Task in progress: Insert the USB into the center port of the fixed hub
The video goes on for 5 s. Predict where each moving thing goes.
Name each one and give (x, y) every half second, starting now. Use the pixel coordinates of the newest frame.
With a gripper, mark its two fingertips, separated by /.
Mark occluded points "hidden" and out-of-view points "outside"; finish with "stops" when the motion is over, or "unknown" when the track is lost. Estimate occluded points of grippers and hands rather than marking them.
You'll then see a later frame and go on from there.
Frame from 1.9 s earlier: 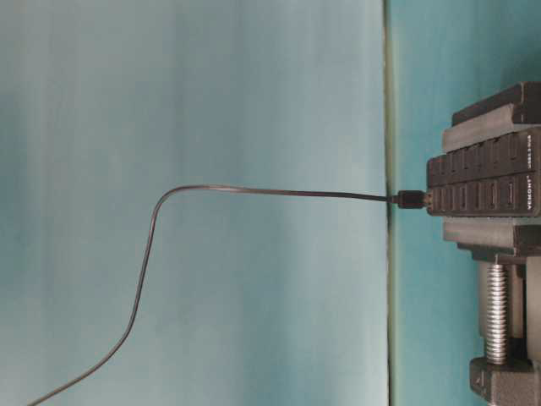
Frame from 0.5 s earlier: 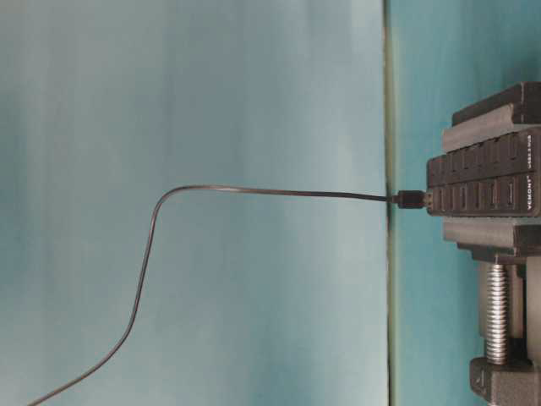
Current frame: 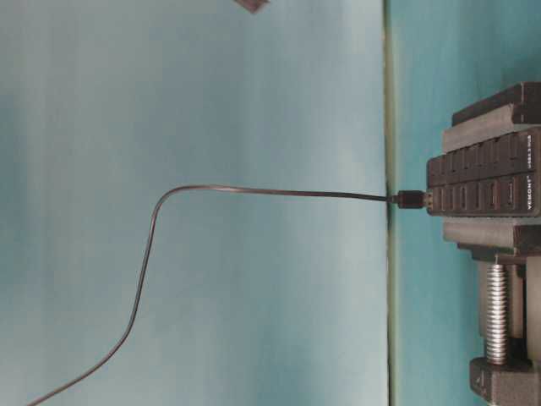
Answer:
black USB plug with cable: (413, 200) (413, 200) (413, 200) (413, 200) (413, 200) (413, 200) (413, 200) (413, 200) (413, 200) (410, 201) (390, 202)
black robot gripper: (257, 9)/(261, 5) (309, 51)/(313, 47) (344, 88)/(347, 83) (373, 121)/(375, 117) (401, 155)/(403, 150) (401, 163)/(402, 159) (413, 179)/(406, 176) (416, 205)/(409, 199) (413, 210)/(406, 202) (403, 207)/(401, 202) (382, 207)/(381, 202)

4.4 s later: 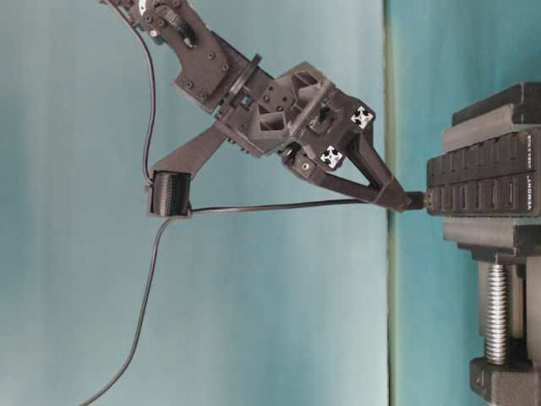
black USB plug with cable: (413, 200) (393, 202) (374, 203) (354, 204) (372, 203) (392, 202) (407, 201) (429, 200) (436, 199) (442, 196) (444, 199)
black robot gripper: (407, 206)/(405, 202) (386, 207)/(384, 202) (365, 208)/(364, 203) (344, 209)/(343, 203) (362, 209)/(362, 202) (381, 209)/(380, 202) (396, 209)/(396, 201) (419, 206)/(419, 199) (427, 205)/(426, 198) (433, 202)/(432, 196) (438, 207)/(435, 199)

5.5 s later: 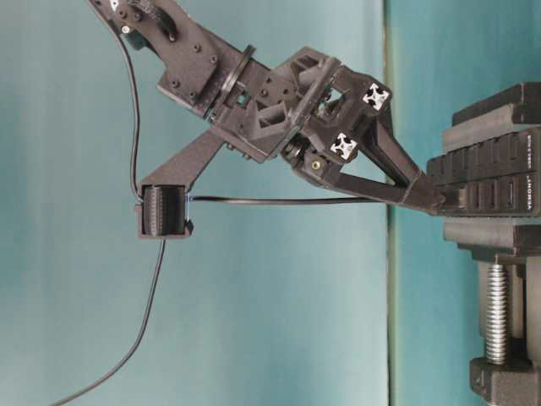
black robot gripper: (440, 207)/(438, 200) (444, 206)/(441, 199) (448, 206)/(445, 199) (449, 205)/(446, 198) (464, 190)/(449, 184) (467, 191)/(444, 183) (431, 185)/(404, 183) (387, 147)/(362, 151) (357, 110)/(334, 119) (340, 88)/(320, 99) (324, 65)/(306, 79)

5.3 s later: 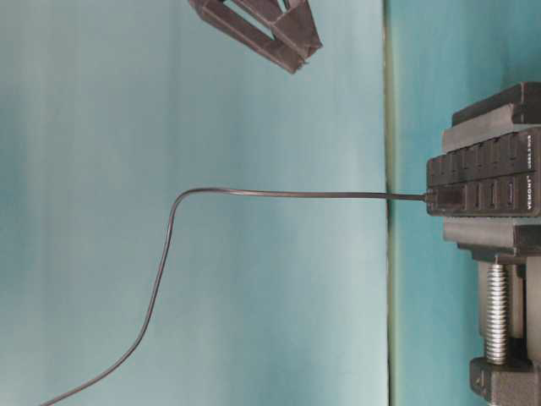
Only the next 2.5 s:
black robot gripper: (314, 52)/(298, 68) (314, 42)/(298, 60) (314, 33)/(298, 52) stops

